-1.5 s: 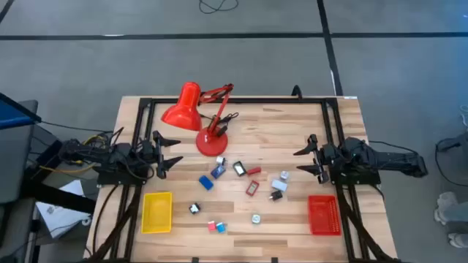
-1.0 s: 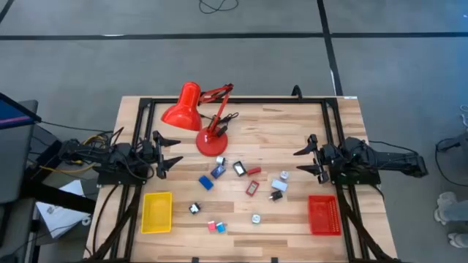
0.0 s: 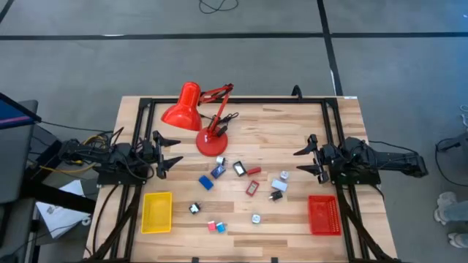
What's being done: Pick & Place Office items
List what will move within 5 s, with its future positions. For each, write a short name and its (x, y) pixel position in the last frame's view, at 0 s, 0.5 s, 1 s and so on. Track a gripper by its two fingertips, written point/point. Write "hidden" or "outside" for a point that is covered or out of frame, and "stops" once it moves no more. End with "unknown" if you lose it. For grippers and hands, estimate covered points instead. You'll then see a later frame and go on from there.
robot's right gripper: (296, 167)/(293, 155) (296, 167)/(293, 155) (296, 167)/(293, 155) (296, 167)/(293, 155) (296, 167)/(293, 155) (296, 167)/(293, 155) (296, 167)/(293, 155) (296, 167)/(293, 155) (297, 167)/(293, 155) (295, 161)/(293, 151) (294, 154)/(293, 144)

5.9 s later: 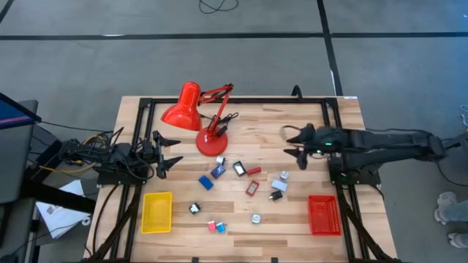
robot's right gripper: (284, 150)/(287, 142) (283, 163)/(286, 155) (277, 167)/(283, 156) (277, 175)/(283, 164) (281, 177)/(287, 166) (280, 178)/(286, 167) (282, 179)/(288, 170) (284, 176)/(286, 171) (303, 195)/(307, 191) (320, 209)/(326, 207) (314, 209)/(320, 207)

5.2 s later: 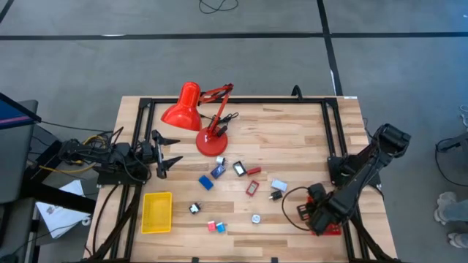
robot's left gripper: (181, 141)/(183, 156) (181, 141)/(183, 156) (180, 140)/(183, 155) (183, 143)/(185, 157) (191, 151)/(193, 165) (210, 173)/(207, 187) (210, 179)/(205, 192) stops
robot's right gripper: (312, 209)/(319, 206) (313, 208)/(323, 205) (294, 182)/(302, 177) (268, 172)/(272, 163) (262, 168)/(263, 158) stops

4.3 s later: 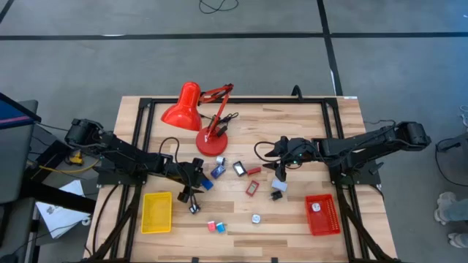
plain blue box: (206, 183) (208, 183) (209, 183) (212, 183) (213, 180) (214, 178) (213, 177) (213, 176) (214, 177) (212, 180) (213, 175)
robot's left gripper: (209, 181)/(205, 192) (211, 182)/(207, 193) (211, 181)/(207, 192) (213, 180)/(209, 191) (213, 177)/(210, 188) (213, 176)/(211, 184) (214, 174)/(213, 182) (214, 173)/(212, 184) (213, 173)/(211, 184) (212, 177)/(211, 184) (214, 174)/(213, 181)
robot's right gripper: (263, 165)/(264, 156) (263, 165)/(264, 156) (263, 165)/(264, 156) (263, 165)/(264, 156) (263, 165)/(264, 156) (263, 165)/(264, 156) (263, 165)/(264, 156) (263, 165)/(264, 156) (263, 165)/(264, 156) (262, 164)/(264, 156) (252, 164)/(255, 156)

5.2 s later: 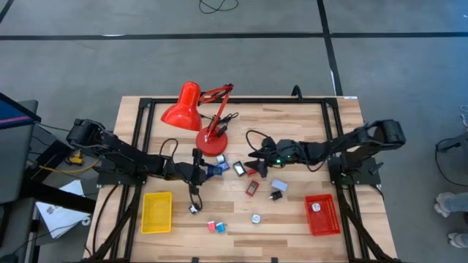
plain blue box: (214, 170) (215, 168) (217, 165) (218, 165) (218, 167) (217, 170) (214, 173) (212, 176) (197, 183) (180, 192) (162, 200)
robot's left gripper: (215, 166)/(214, 174) (217, 160)/(217, 167) (217, 159)/(217, 167) (217, 158)/(217, 168) (216, 160)/(219, 175) (217, 166)/(219, 178) (218, 173)/(219, 175) (213, 175)/(213, 177) (190, 192)/(189, 195) (170, 201)/(169, 204) (158, 202)/(158, 205)
robot's right gripper: (243, 163)/(247, 155) (223, 167)/(228, 158) (219, 167)/(222, 161) (221, 166)/(222, 164) (223, 171)/(223, 169) (222, 172)/(222, 170) (222, 174)/(222, 172) (225, 183)/(226, 175) (235, 176)/(237, 163) (235, 170)/(238, 158) (234, 169)/(238, 157)

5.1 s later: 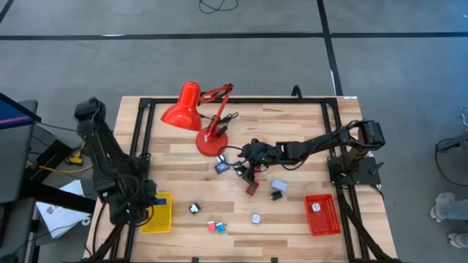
robot's left gripper: (157, 200)/(158, 203) (159, 201)/(159, 204) (159, 201)/(159, 204) (157, 201)/(158, 208) (166, 194)/(165, 201) (181, 165)/(184, 173) (188, 153)/(193, 159) (188, 151)/(193, 157) (191, 152)/(195, 158) (215, 160)/(219, 168) (226, 171)/(228, 179)
robot's right gripper: (234, 169)/(237, 157) (232, 168)/(236, 156) (232, 168)/(236, 156) (232, 170)/(235, 158) (250, 179)/(253, 167) (271, 194)/(273, 182) (276, 202)/(275, 188) (274, 201)/(273, 194) (259, 191)/(259, 184) (236, 182)/(237, 174) (236, 187)/(236, 180)

